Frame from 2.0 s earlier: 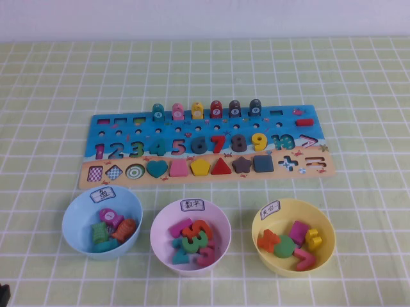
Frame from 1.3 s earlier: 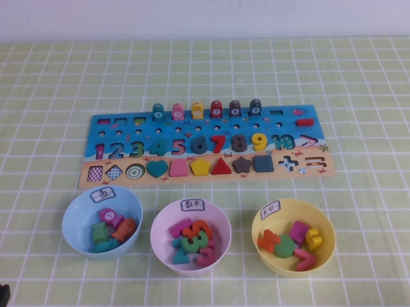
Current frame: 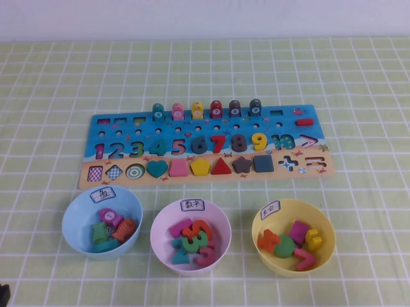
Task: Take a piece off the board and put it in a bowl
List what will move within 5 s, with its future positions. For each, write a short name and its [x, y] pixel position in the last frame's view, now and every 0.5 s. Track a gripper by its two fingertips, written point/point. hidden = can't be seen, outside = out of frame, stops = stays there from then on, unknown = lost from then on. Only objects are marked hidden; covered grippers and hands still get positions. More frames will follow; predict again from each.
robot's right gripper: outside outside outside [336, 164]/[336, 164] [295, 163]/[297, 162] [251, 155]/[277, 142] [262, 158]/[288, 151] [255, 170]/[280, 163] [257, 173]/[282, 166] [259, 172]/[276, 167] [259, 172]/[275, 168]

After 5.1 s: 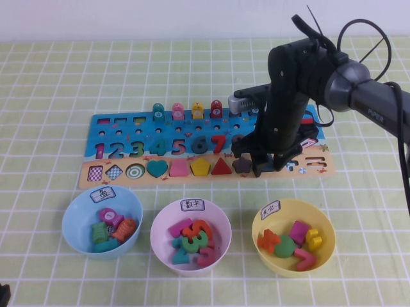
dark blue square block: [265, 163] [264, 161] [261, 145] [258, 127] [276, 175] [293, 223] stops
robot's right gripper: [259, 172]/[275, 168] [258, 170]/[275, 166] [254, 160]/[270, 155] [249, 125]/[267, 119] [297, 226]/[315, 218] [282, 234]/[299, 225] [285, 223]/[300, 216] [306, 201]/[306, 201] [364, 179]/[364, 179] [373, 211]/[373, 211] outside

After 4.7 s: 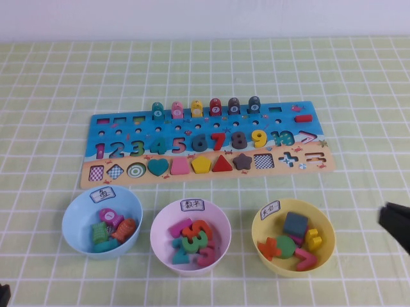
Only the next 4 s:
robot's right gripper: [383, 212]/[383, 212] outside outside outside stops

